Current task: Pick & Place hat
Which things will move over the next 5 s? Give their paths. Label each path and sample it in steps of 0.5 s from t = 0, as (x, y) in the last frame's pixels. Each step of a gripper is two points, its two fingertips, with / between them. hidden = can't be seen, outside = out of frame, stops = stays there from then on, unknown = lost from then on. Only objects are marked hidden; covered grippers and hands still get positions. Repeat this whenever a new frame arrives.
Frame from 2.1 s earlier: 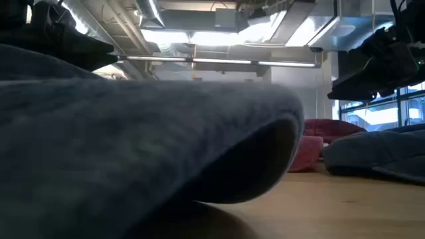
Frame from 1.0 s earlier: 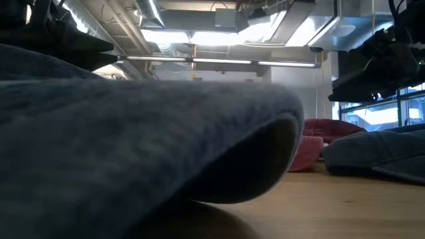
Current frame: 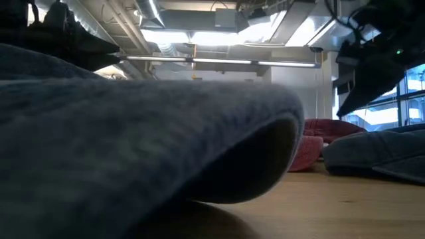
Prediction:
dark red cap: (327, 137) (307, 115) (288, 92) (270, 71) (257, 52) (244, 33) (235, 29) (230, 31) (211, 39) (179, 54) (147, 70)
robot's left gripper: (122, 59)/(121, 50) (147, 51)/(149, 43) (190, 52)/(195, 43) (231, 24)/(236, 10) (242, 3)/outside (239, 5)/outside (236, 6)/outside outside (220, 6)/(220, 5) (178, 24)/(179, 23) (148, 38)/(149, 37)
robot's right gripper: (338, 117)/(337, 118) (325, 137)/(326, 135) (312, 129)/(313, 129) (284, 43)/(284, 43) (274, 8)/(274, 9) (258, 3)/(258, 4) (248, 2)/(248, 2) (248, 1)/(248, 3) (263, 0)/(263, 11) (269, 27)/(271, 37) (265, 37)/(267, 45)

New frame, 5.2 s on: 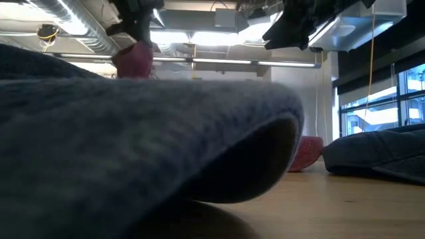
dark red cap: (134, 76) (126, 81) (117, 85) (109, 90) hidden hidden hidden hidden hidden hidden hidden
robot's left gripper: (150, 50)/(151, 50) (143, 66)/(144, 66) (116, 66)/(117, 66) (107, 69)/(109, 70) (109, 80)/(111, 81) (105, 80)/(107, 82) (104, 79)/(106, 81) (100, 77)/(109, 83) (119, 64)/(130, 68) (179, 48)/(190, 43) (223, 33)/(235, 20)
robot's right gripper: (263, 41)/(265, 49) (262, 45)/(264, 53) (262, 45)/(264, 52) (263, 47)/(265, 54) (267, 53)/(269, 59) (268, 54)/(269, 60) (268, 53)/(269, 60) (268, 53)/(269, 60) (268, 53)/(270, 60) (292, 54)/(288, 66) (338, 48)/(327, 61)

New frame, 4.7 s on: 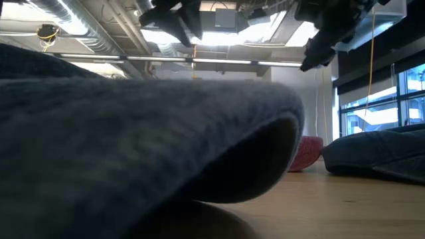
dark blue-grey cap: (385, 156) (385, 156) (385, 156) (387, 143) (388, 130) (390, 118) (335, 70) (280, 19) (230, 46) (226, 90) hidden
robot's left gripper: (191, 45)/(202, 41) (244, 26)/(254, 9) (239, 22)/(245, 4) (239, 18)/outside (238, 21)/(244, 2) (239, 23)/(246, 4) (247, 1)/outside outside outside outside outside
robot's right gripper: (309, 59)/(303, 71) (357, 69)/(344, 79) (362, 140)/(343, 140) (369, 161)/(350, 162) (368, 157)/(364, 157) (376, 86)/(373, 88) outside outside (230, 12)/(231, 15) (216, 67)/(218, 69) (224, 82)/(226, 83)

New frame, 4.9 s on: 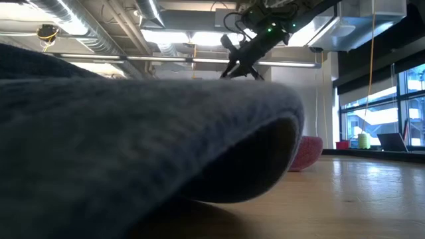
robot's left gripper: outside outside outside outside outside (180, 5)/outside (166, 61)/(176, 47) (97, 103)/(119, 99) (78, 142)/(103, 138) (76, 158)/(102, 156) (85, 159)/(90, 159)
robot's right gripper: (221, 78)/(222, 79) (231, 88)/(233, 89) (233, 89)/(235, 90) (230, 87)/(234, 90) (225, 74)/(234, 80) (230, 25)/(234, 34) (268, 6)/(265, 20) (270, 20)/(268, 34) (267, 13)/(264, 27) stops

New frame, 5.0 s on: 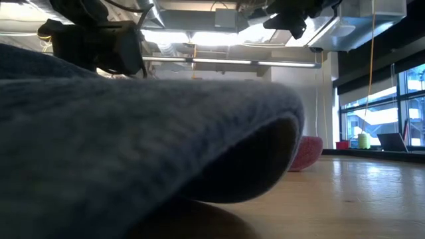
faded red cap: (279, 151) (303, 153) (340, 155) (355, 156) stops
navy blue cap: hidden hidden (210, 68) (215, 63) (223, 58) (225, 57) (225, 59) (225, 62) hidden hidden hidden
robot's left gripper: (85, 159)/(90, 159) (125, 125)/(126, 125) (191, 46)/(191, 46) (204, 25)/(204, 25) (209, 21)/(209, 21) (212, 17)/(212, 17) (200, 15)/(203, 8) (178, 24)/(185, 20) stops
robot's right gripper: (267, 14)/(264, 28) (267, 15)/(264, 28) (260, 5)/(257, 18) outside/(221, 9) (215, 11)/(215, 23) (218, 19)/(218, 20) (220, 23)/(221, 24) (216, 24)/(216, 24) (208, 64)/(208, 65) (214, 83)/(214, 83) (217, 87)/(218, 87)

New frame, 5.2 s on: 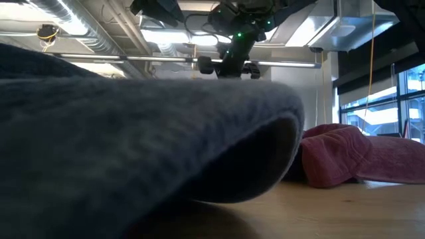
robot's left gripper: (178, 26)/(184, 22) (178, 26)/(184, 22) (178, 26)/(184, 22) (178, 26)/(184, 22) (178, 26)/(184, 22) (178, 26)/(184, 23) (178, 26)/(184, 23) (168, 36)/(174, 32) (109, 57)/(121, 51) (18, 79)/(36, 82) outside
robot's right gripper: (219, 88)/(220, 88) (214, 88)/(224, 88) (229, 81)/(235, 82) (232, 93)/(234, 93) (229, 96)/(229, 96) (234, 97)/(234, 97) (241, 100)/(242, 100) (242, 78)/(247, 79) (252, 43)/(255, 51) (262, 50)/(262, 60) (262, 49)/(262, 59)

